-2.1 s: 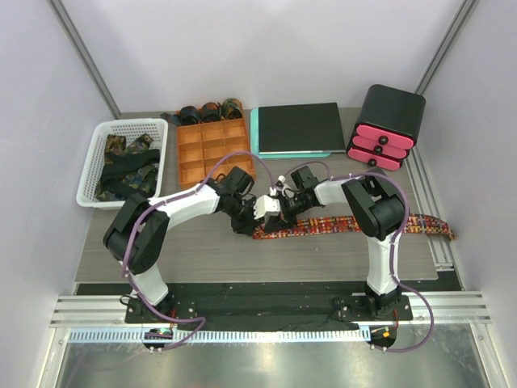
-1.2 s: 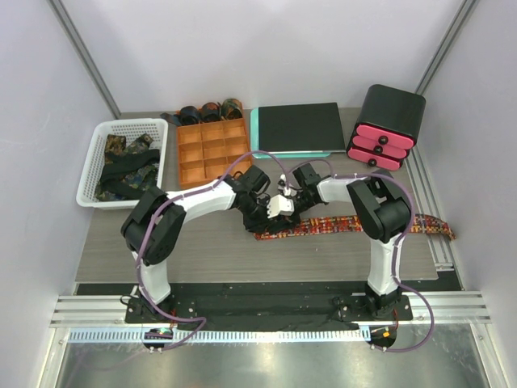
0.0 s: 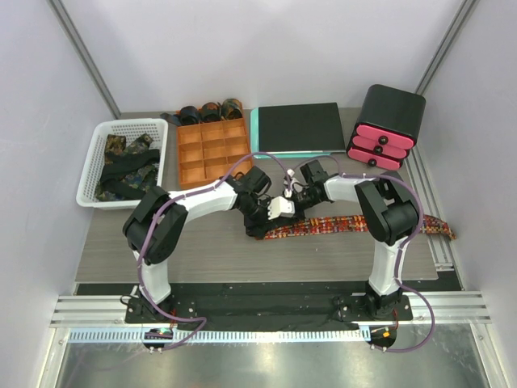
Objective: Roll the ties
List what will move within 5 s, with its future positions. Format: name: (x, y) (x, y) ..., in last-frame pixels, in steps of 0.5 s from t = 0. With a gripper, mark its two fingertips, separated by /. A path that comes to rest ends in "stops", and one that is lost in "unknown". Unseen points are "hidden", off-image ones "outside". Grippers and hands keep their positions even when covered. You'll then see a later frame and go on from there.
robot's left gripper: (262, 225)/(263, 237) (267, 211)/(269, 236) (279, 219)/(279, 241) (279, 227)/(278, 233) (267, 219)/(266, 238) (264, 220)/(265, 236) (266, 218)/(266, 238) (266, 225)/(266, 230) (258, 220)/(257, 235) (258, 220)/(258, 231) (278, 221)/(278, 228)
robot's right gripper: (273, 226)/(273, 226) (280, 229)/(280, 229) (281, 229)/(281, 229) (281, 227)/(281, 227) (283, 228)/(283, 228) (284, 229)/(284, 229) (283, 229)/(283, 229) (282, 229)/(282, 229) (279, 227)/(279, 227) stops

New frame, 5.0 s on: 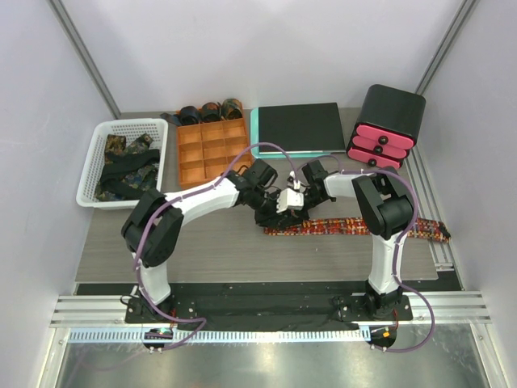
robot's left gripper: (278, 221)/(278, 228) (276, 225)/(277, 232) (275, 227)/(275, 233) (274, 227)/(275, 233) (273, 223)/(273, 236) (264, 217)/(266, 236) (274, 218)/(274, 240) (273, 224)/(273, 231) stops
robot's right gripper: (277, 228)/(277, 228) (277, 228)/(277, 228) (280, 224)/(284, 227) (277, 221)/(282, 224) (278, 227)/(278, 227) (283, 230)/(283, 230) (283, 230)/(283, 230) (280, 223)/(280, 223) (286, 213)/(293, 217) (314, 216)/(325, 206) (322, 234)/(328, 214)

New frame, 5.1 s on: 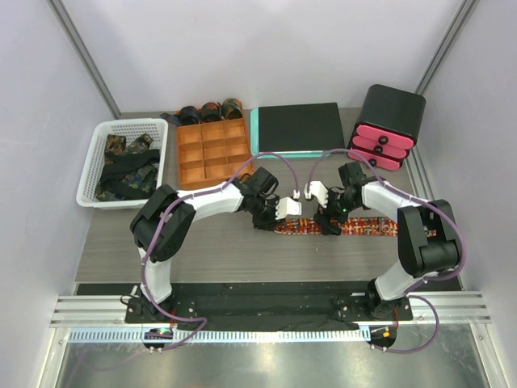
pink drawer with black knob: (389, 126) (389, 126) (389, 126) (389, 126) (389, 126) (389, 126) (389, 126) (389, 126) (389, 126) (389, 126) (381, 141)
robot's left gripper: (273, 225)/(272, 230) (271, 225)/(271, 230) (266, 222)/(266, 227) stops
robot's right gripper: (323, 233)/(327, 213) (324, 232)/(325, 224) (321, 228)/(322, 215) (318, 217)/(329, 202) (293, 207)/(303, 211) (345, 215)/(358, 199) (364, 237)/(367, 215) (378, 234)/(378, 211) (404, 223)/(404, 200) (369, 177)/(387, 165) (316, 181)/(329, 190)

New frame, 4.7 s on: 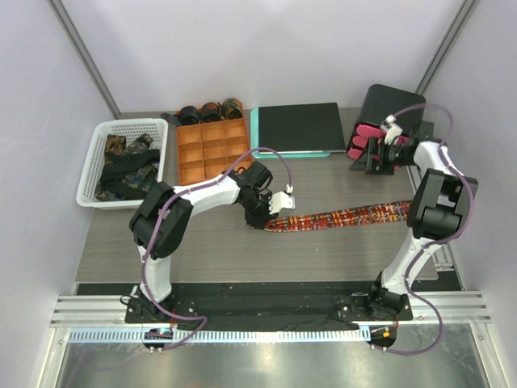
pink drawer with black knob: (389, 126) (377, 149) stops
robot's left gripper: (262, 223)/(263, 228) (263, 223)/(263, 227) (264, 222)/(264, 227) (264, 222)/(264, 227) (264, 222)/(264, 227) (264, 222)/(264, 227) (249, 215)/(251, 230) (257, 220)/(258, 231) (268, 215)/(268, 223) (271, 220)/(271, 227) (270, 221)/(271, 227)
robot's right gripper: (350, 168)/(365, 172) (303, 198)/(316, 208) (281, 210)/(288, 216) (273, 214)/(277, 218) (271, 218)/(273, 220) (274, 222)/(274, 222) (275, 222)/(275, 222) (274, 222)/(274, 222) (274, 222)/(274, 222) (273, 222)/(274, 222) (277, 218)/(281, 220)

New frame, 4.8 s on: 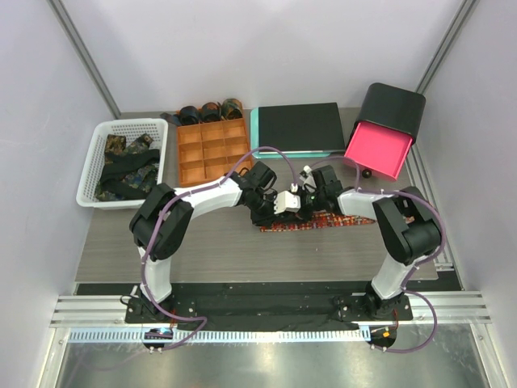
robot's left gripper: (270, 221)/(271, 227) (271, 221)/(271, 228) (270, 220)/(270, 230) (262, 214)/(264, 232) (269, 216)/(270, 233) (272, 219)/(273, 227) (283, 217)/(283, 226) (280, 221)/(280, 228) (280, 221)/(280, 228) (279, 218)/(279, 229) (275, 214)/(277, 231)
robot's right gripper: (277, 220)/(280, 222) (274, 218)/(280, 221) (280, 221)/(280, 221) (288, 222)/(288, 222) (288, 222)/(288, 222) (285, 223)/(285, 223) (282, 223)/(282, 223) (284, 221)/(287, 224) (284, 213)/(290, 218) (291, 220)/(291, 220) (295, 223)/(295, 223)

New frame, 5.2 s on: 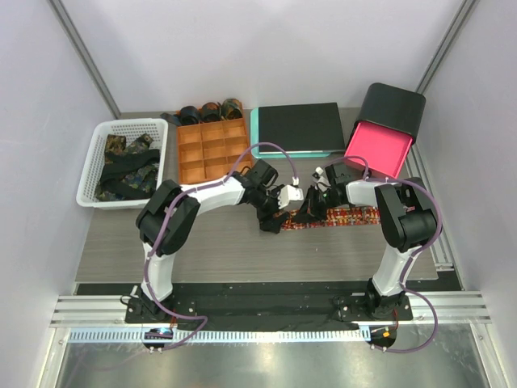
robot's left gripper: (278, 214)/(280, 232) (282, 216)/(283, 229) (282, 219)/(282, 226) (282, 219)/(282, 226) (282, 219)/(283, 226) (281, 218)/(281, 224) (278, 217)/(279, 223) (272, 215)/(273, 222) stops
robot's right gripper: (294, 222)/(294, 222) (292, 221)/(292, 221) (297, 202)/(301, 204) (301, 206)/(306, 208) (304, 217)/(310, 217) (316, 220)/(325, 203) (318, 230)/(317, 210) (317, 223)/(316, 216) (319, 223)/(316, 207) (313, 200)/(323, 196) (284, 205)/(293, 210)

